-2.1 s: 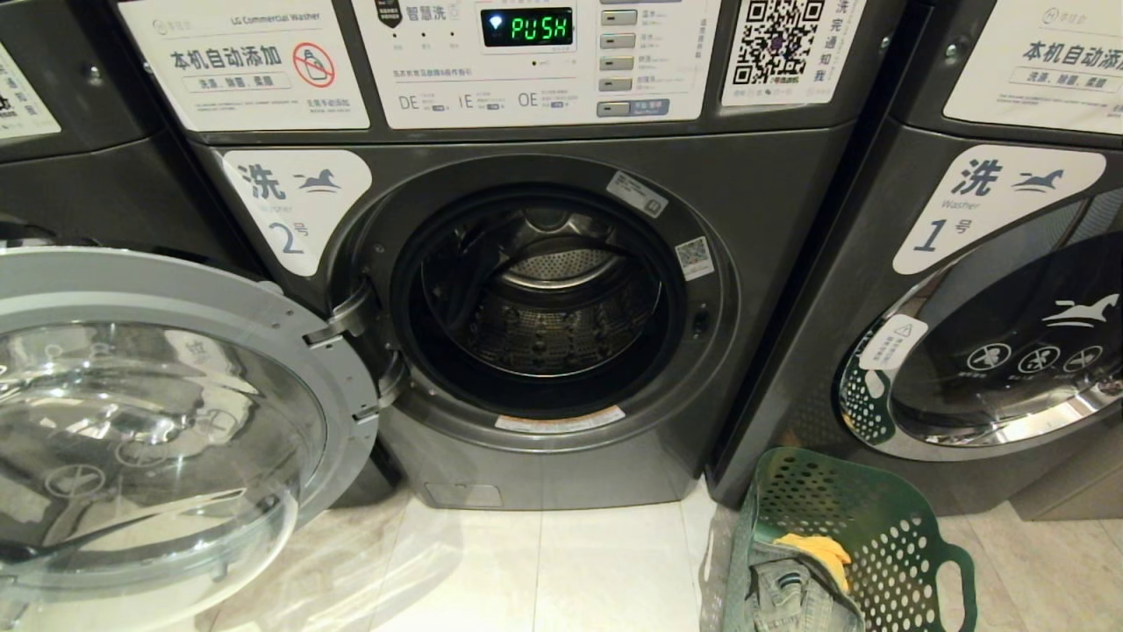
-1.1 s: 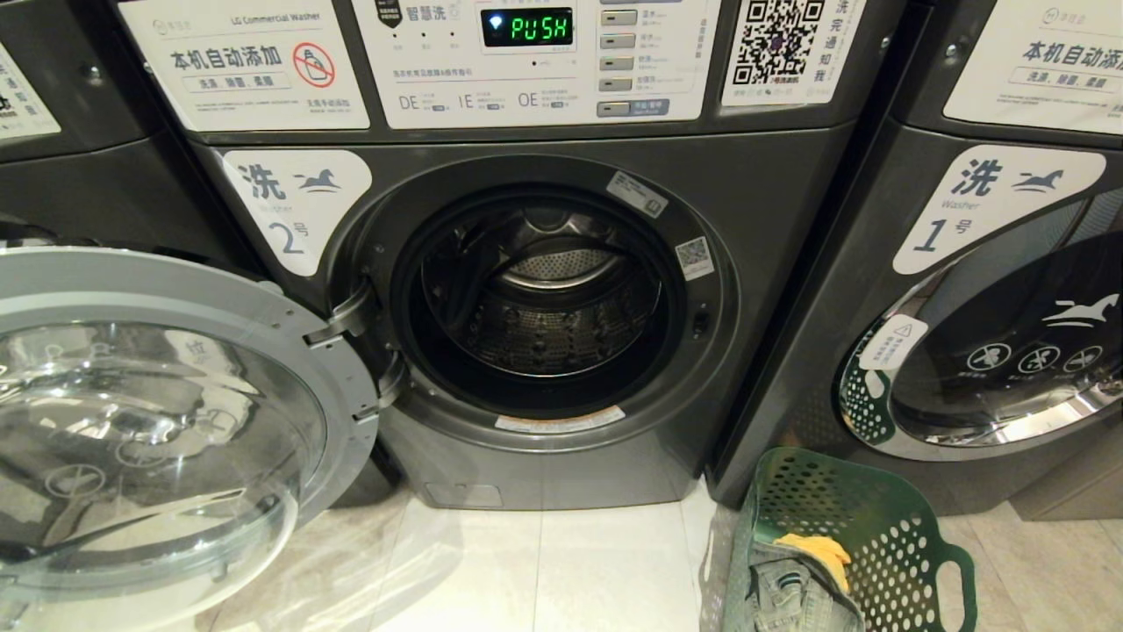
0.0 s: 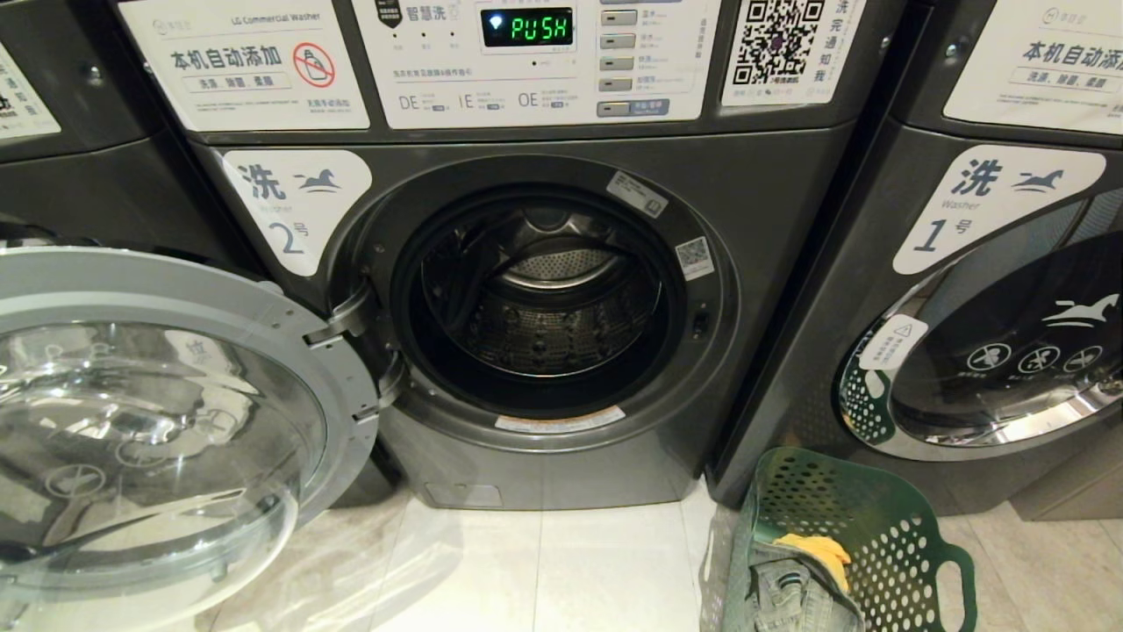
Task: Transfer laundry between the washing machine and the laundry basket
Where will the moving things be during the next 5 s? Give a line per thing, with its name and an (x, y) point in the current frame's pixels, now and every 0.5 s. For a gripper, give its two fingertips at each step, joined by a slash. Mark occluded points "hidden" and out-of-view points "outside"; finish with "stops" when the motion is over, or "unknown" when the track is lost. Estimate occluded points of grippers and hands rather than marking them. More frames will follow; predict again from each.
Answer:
round glass washing machine door: (123, 430) (123, 430) (150, 389) (157, 378) stops

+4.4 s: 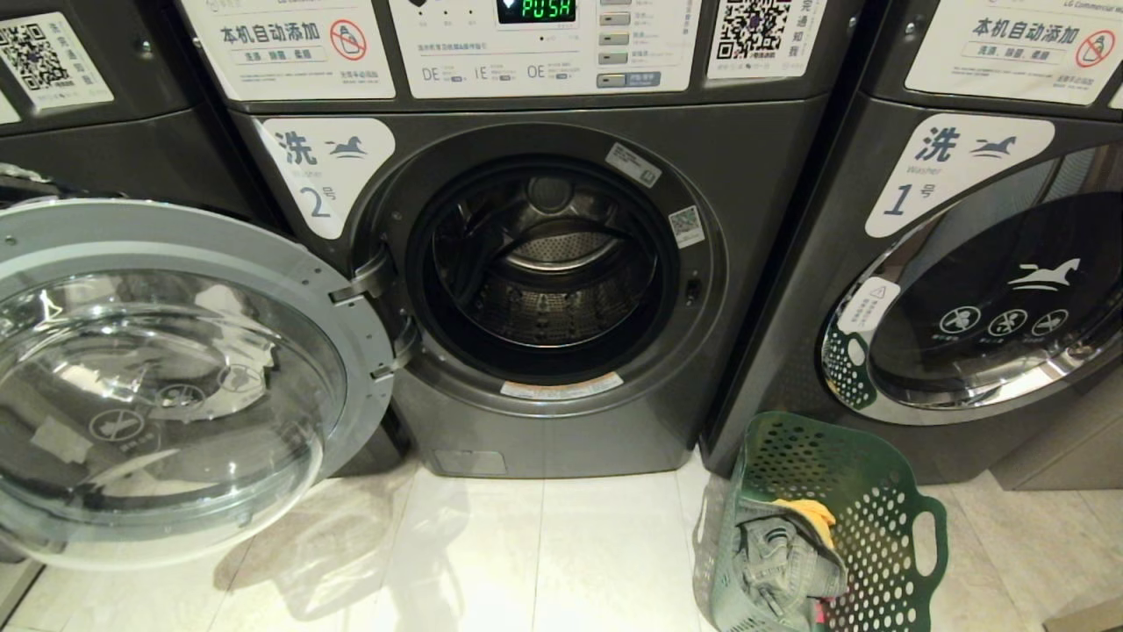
round glass washing machine door: (158, 377) (158, 377) (159, 383) (166, 404) (205, 434) (303, 428) (401, 422) (490, 387) (536, 320) (544, 300) (544, 299)
robot's left gripper: outside outside outside outside outside outside (47, 443)/(51, 440) (86, 474)/(89, 472) (5, 540)/(9, 541) outside outside
robot's right gripper: outside outside outside outside outside outside outside outside (1065, 528)/outside (782, 439)/(839, 435) (711, 399)/(766, 396)

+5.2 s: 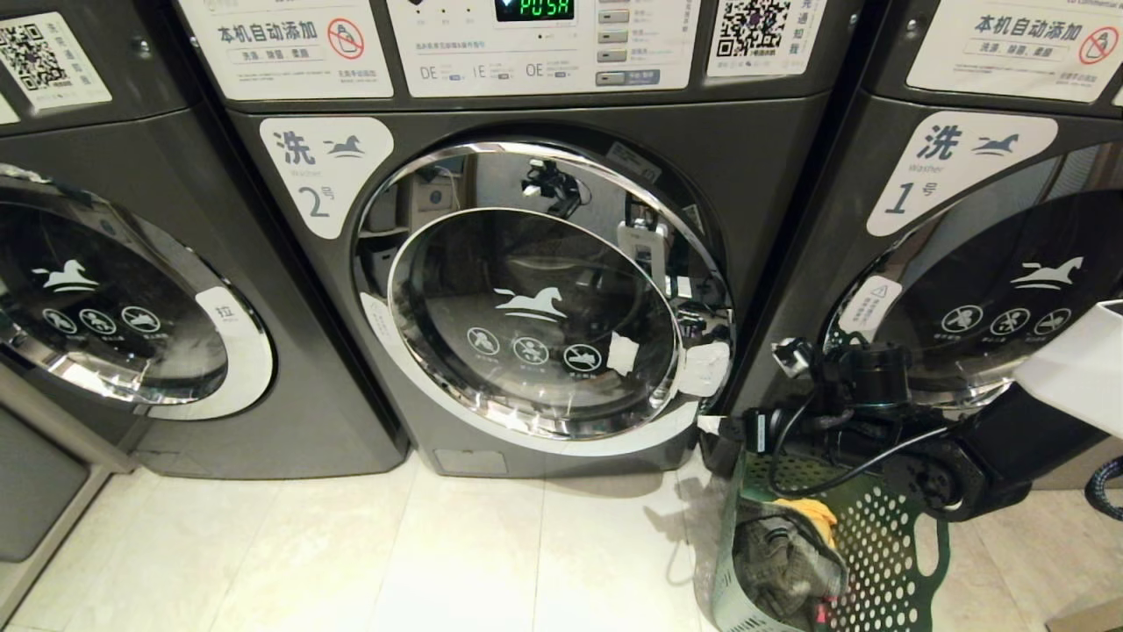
round glass washing machine door: (544, 298) (544, 297) (543, 287) (544, 276) stops
robot's right gripper: (700, 416)/(756, 412) (695, 382)/(751, 380) (716, 358)/(726, 358) (700, 320)/(702, 320) (688, 303)/(690, 303) (693, 323)/(695, 323) (752, 399)/(754, 399) (994, 493)/(998, 493) outside outside outside

